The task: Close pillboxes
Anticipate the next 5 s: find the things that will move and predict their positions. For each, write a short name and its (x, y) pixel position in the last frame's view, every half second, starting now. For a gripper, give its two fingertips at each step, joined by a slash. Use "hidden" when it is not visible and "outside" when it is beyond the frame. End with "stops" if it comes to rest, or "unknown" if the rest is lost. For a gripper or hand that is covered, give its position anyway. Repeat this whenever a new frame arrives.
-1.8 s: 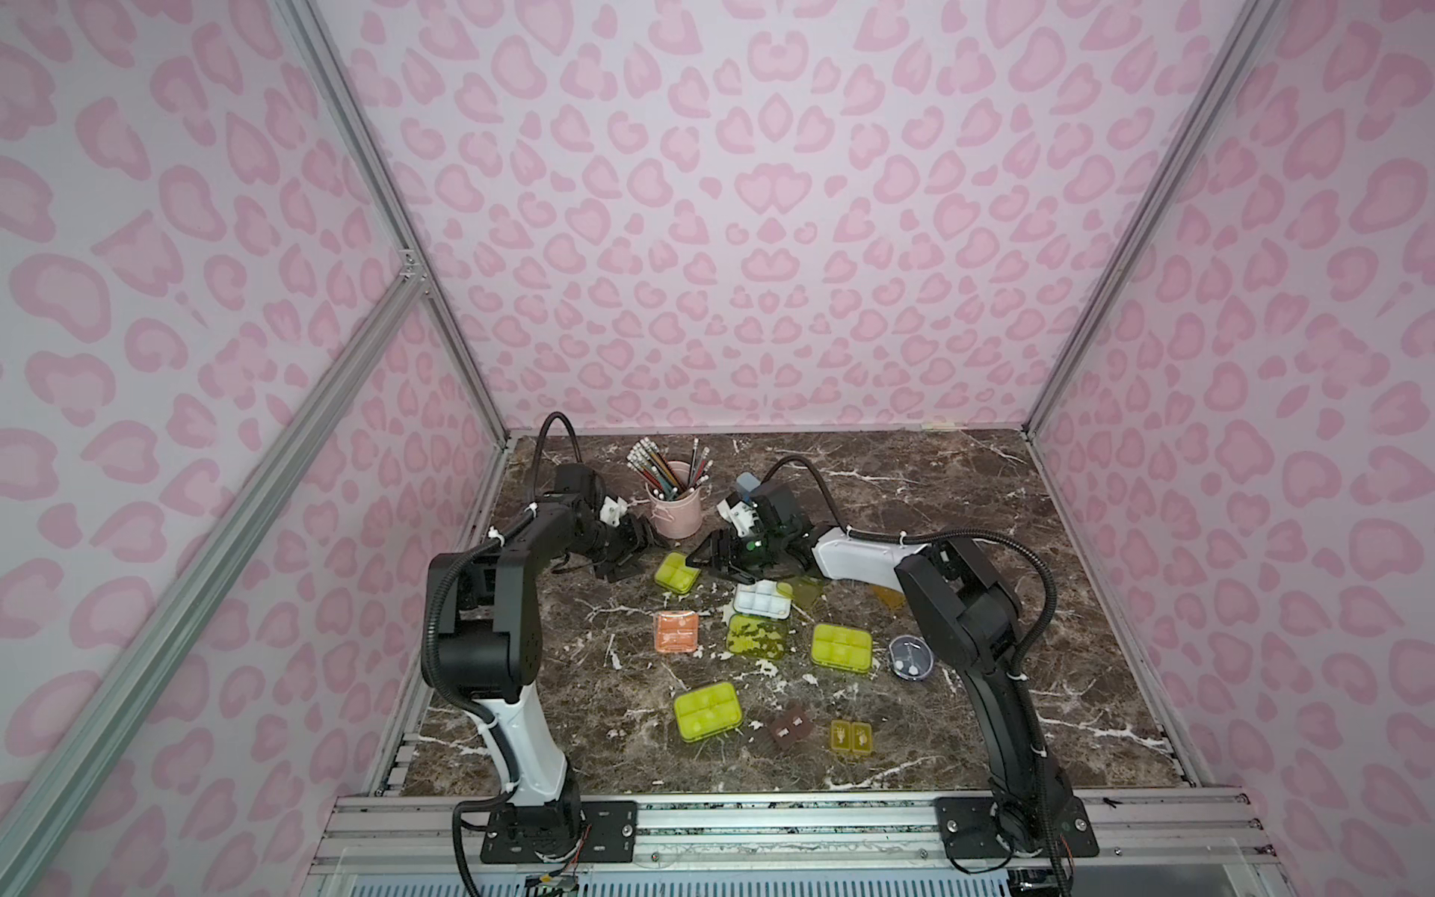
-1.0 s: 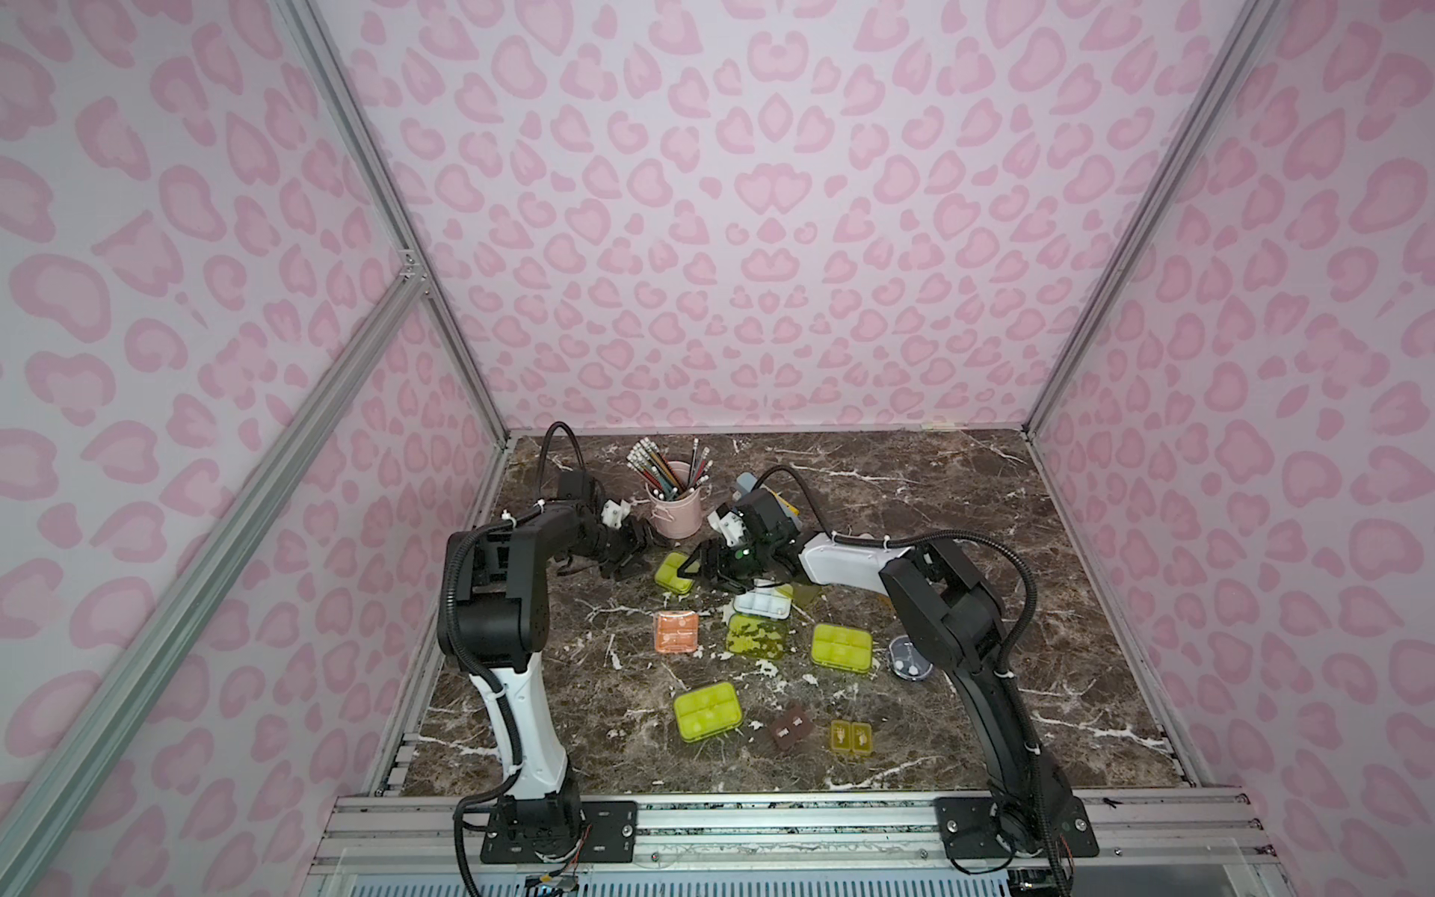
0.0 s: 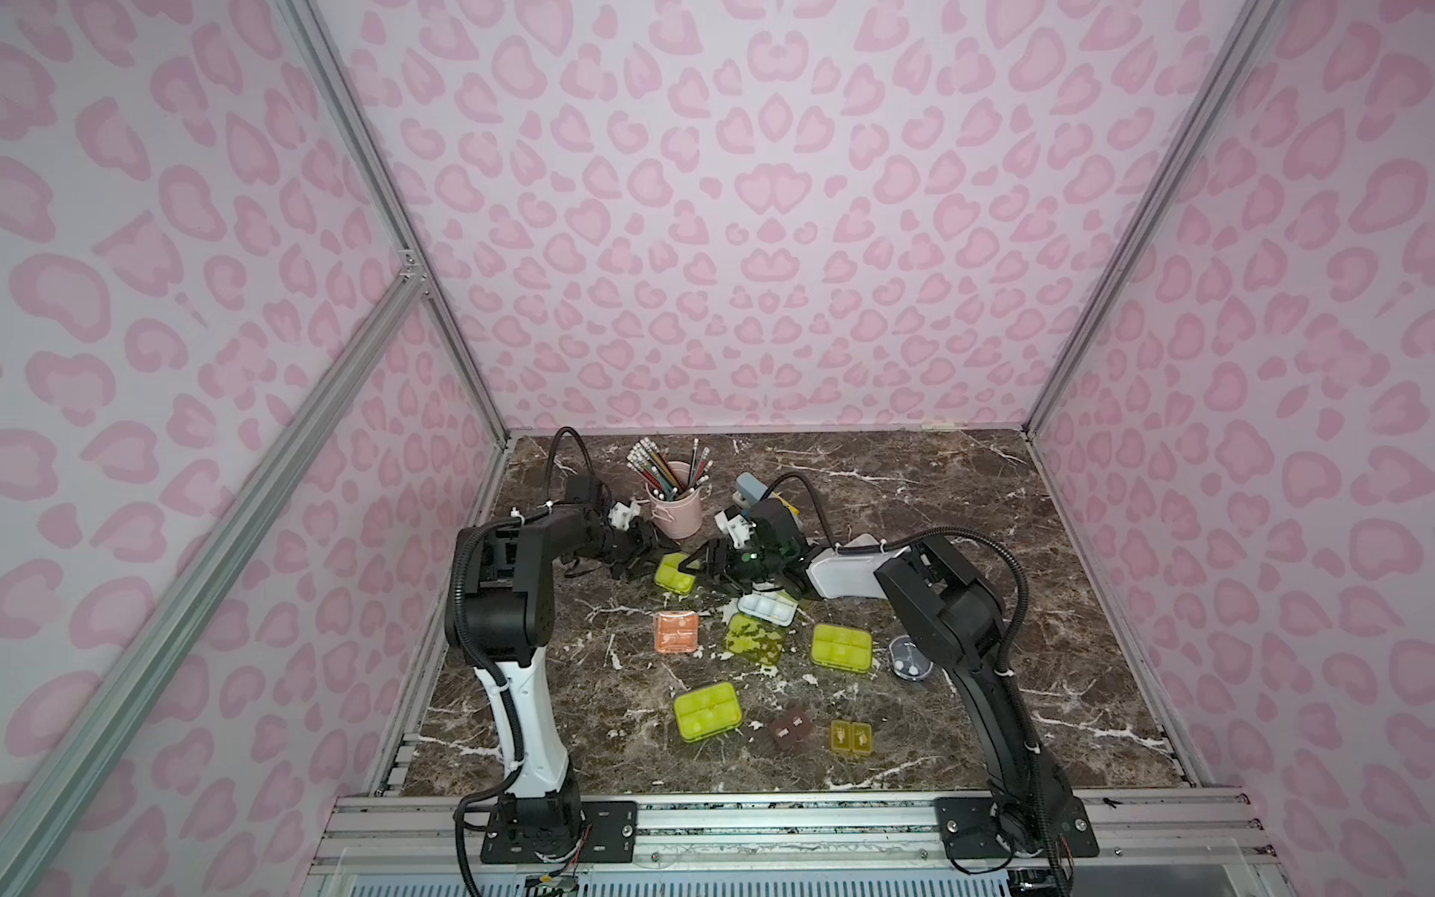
robot's left gripper: (666, 566)/(680, 550) (669, 573)/(685, 553) (665, 585)/(683, 564) (668, 584)/(679, 572) (674, 577)/(681, 569) (674, 577)/(681, 569) (674, 576)/(681, 568) (673, 576)/(680, 568) (663, 581)/(681, 564) (648, 575)/(674, 550) (637, 571)/(670, 540)
robot's right gripper: (678, 567)/(695, 580) (680, 565)/(697, 578) (682, 568)/(699, 580) (683, 566)/(699, 578) (684, 566)/(701, 577) (692, 562)/(709, 573) (699, 556)/(717, 566) (736, 571)/(759, 574) (780, 590)/(805, 592) (796, 594)/(825, 594) (799, 593)/(828, 592)

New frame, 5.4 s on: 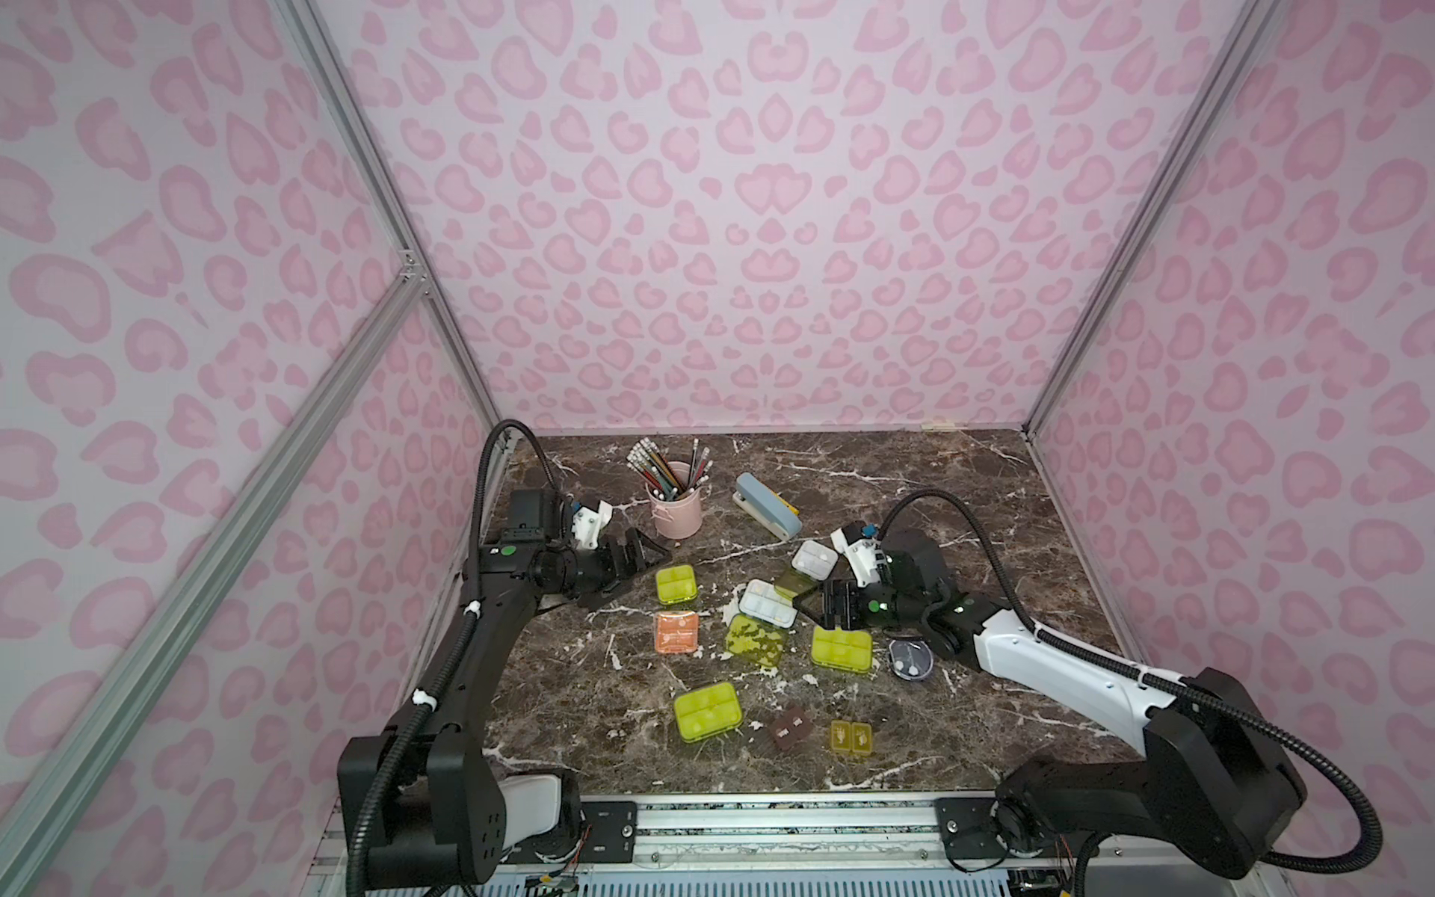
robot's left gripper: (634, 583)/(669, 556) (642, 610)/(679, 591) (618, 634)/(661, 608) (612, 640)/(650, 606) (614, 640)/(649, 605) (616, 641)/(651, 604) (618, 644)/(653, 607) (619, 644)/(653, 607) (623, 648)/(657, 612) (632, 652)/(665, 618) (639, 645)/(666, 617)
robot's right gripper: (793, 602)/(821, 600) (743, 616)/(771, 610) (695, 626)/(727, 617) (674, 637)/(706, 625) (669, 633)/(698, 623) (670, 632)/(698, 624) (680, 627)/(708, 621) stops

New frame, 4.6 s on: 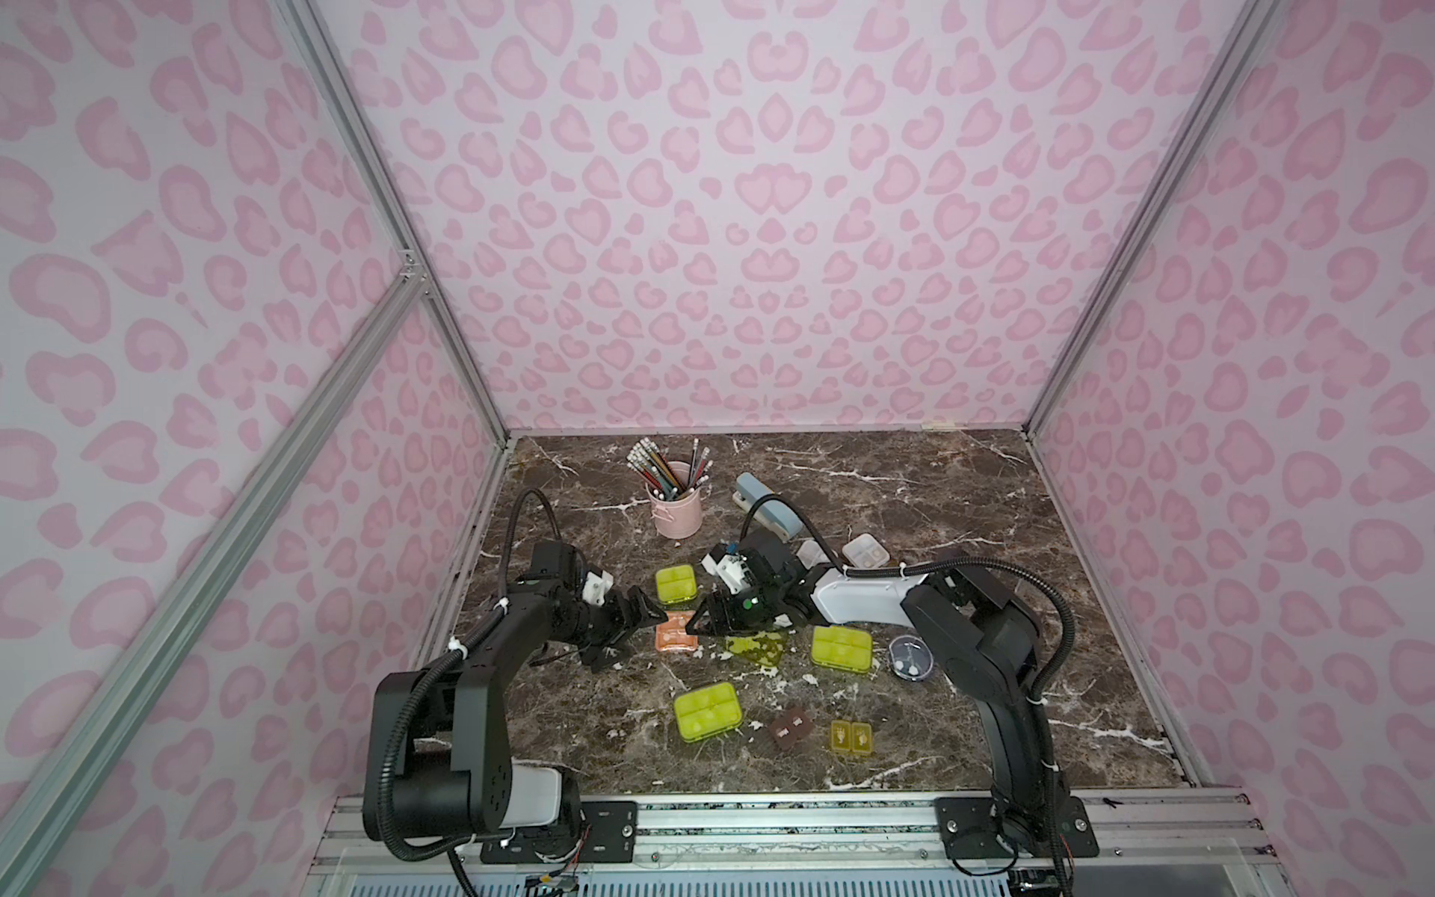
robot's left gripper: (633, 651)/(665, 619) (641, 644)/(667, 617) (653, 642)/(675, 618) stops

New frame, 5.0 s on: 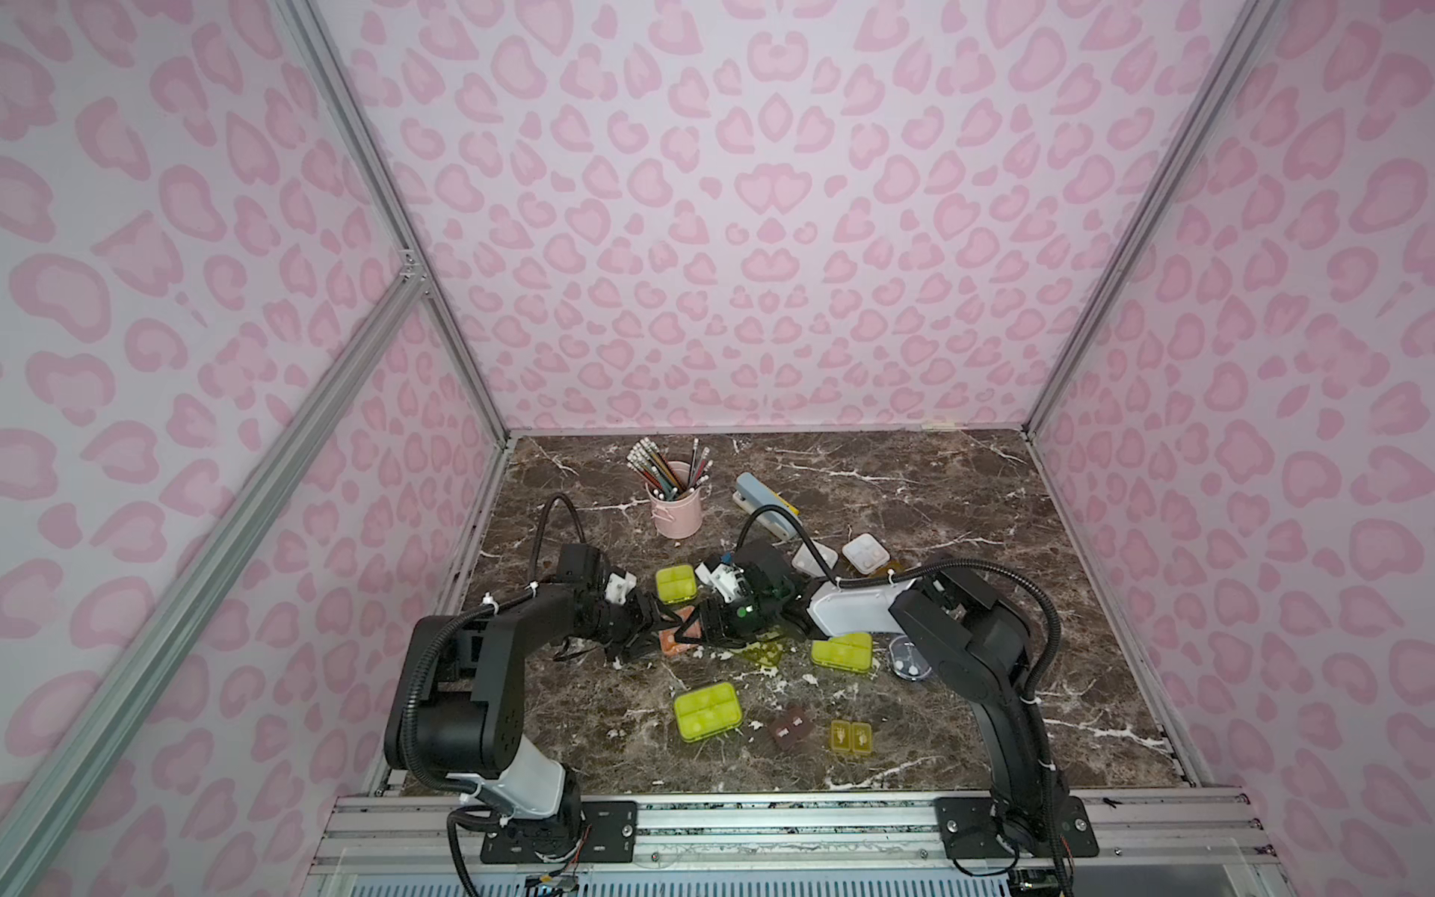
robot's left gripper: (663, 643)/(681, 623) (662, 644)/(683, 619) (652, 639)/(676, 616) (650, 633)/(674, 612) (660, 623)/(684, 603) (699, 632)/(728, 623) (699, 643)/(730, 635) (712, 616)/(743, 604) stops
robot's right gripper: (675, 638)/(693, 641) (675, 636)/(697, 639) (683, 630)/(708, 631) (700, 606)/(725, 605) (740, 590)/(766, 591) (773, 596)/(802, 597) (782, 609)/(810, 612) (773, 589)/(798, 593) (769, 580)/(793, 584) (767, 582)/(790, 587) (753, 596)/(777, 598)

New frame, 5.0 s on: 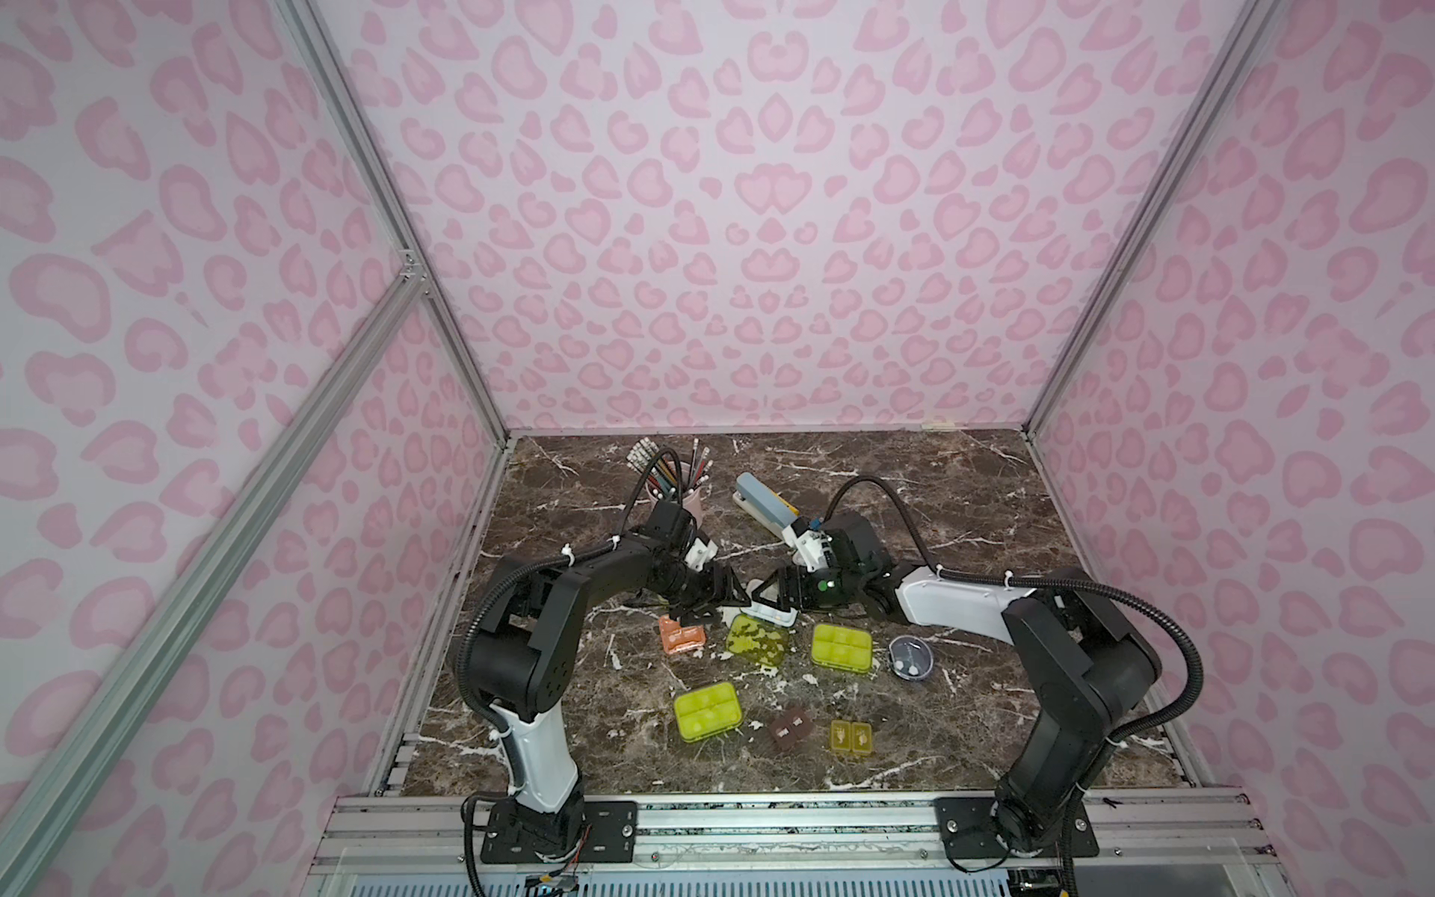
robot's left gripper: (721, 619)/(750, 604) (724, 623)/(752, 608) (725, 624)/(752, 606) (722, 633)/(751, 617) (723, 635)/(741, 625) (723, 652)/(740, 643) (744, 657)/(760, 647) stops
robot's right gripper: (753, 596)/(777, 598) (750, 610)/(774, 613) (749, 609)/(772, 613) (749, 611)/(771, 614) (752, 613)/(774, 616) (751, 612)/(774, 616) (749, 613)/(772, 617) (747, 609)/(770, 613) (746, 604)/(770, 608) (751, 592)/(776, 594) (785, 607)/(811, 608)

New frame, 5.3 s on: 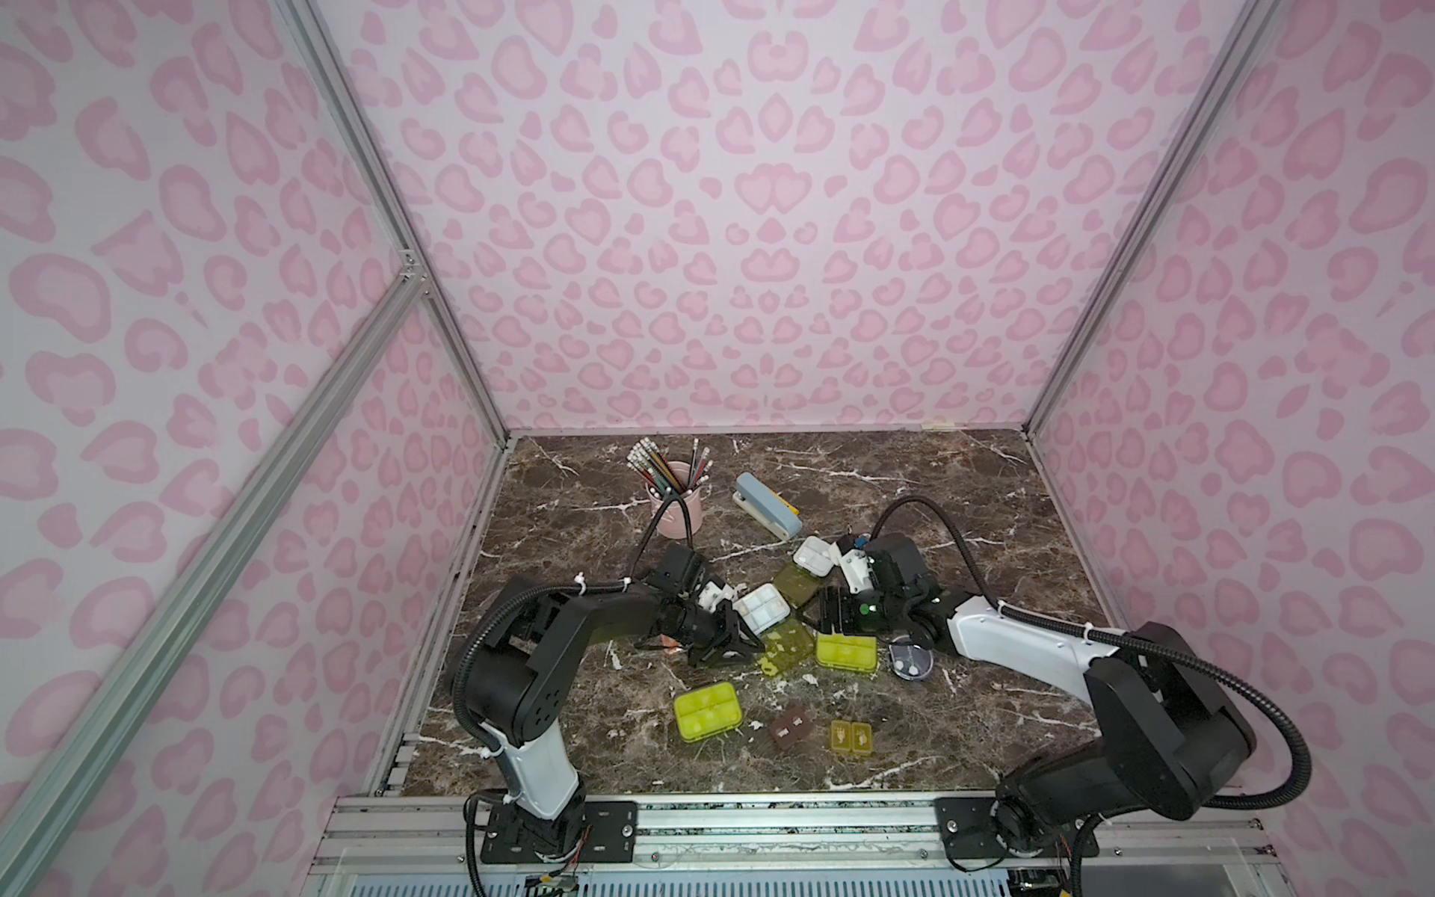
white pillbox with translucent green lid: (776, 628) (771, 628) (771, 629) (771, 630) (770, 633) (767, 637) (765, 641) (759, 646) stops
robot's left gripper: (753, 660)/(764, 651) (735, 629)/(749, 620) (746, 609)/(759, 600) stops
robot's right gripper: (796, 613)/(824, 615) (786, 607)/(810, 607) (782, 618)/(803, 617) (780, 617)/(801, 616) (773, 631)/(794, 631) (770, 643)/(797, 642) (771, 650)/(799, 652) (768, 660)/(798, 661) (762, 665)/(790, 671) (779, 670)/(810, 678) (760, 667)/(788, 679)

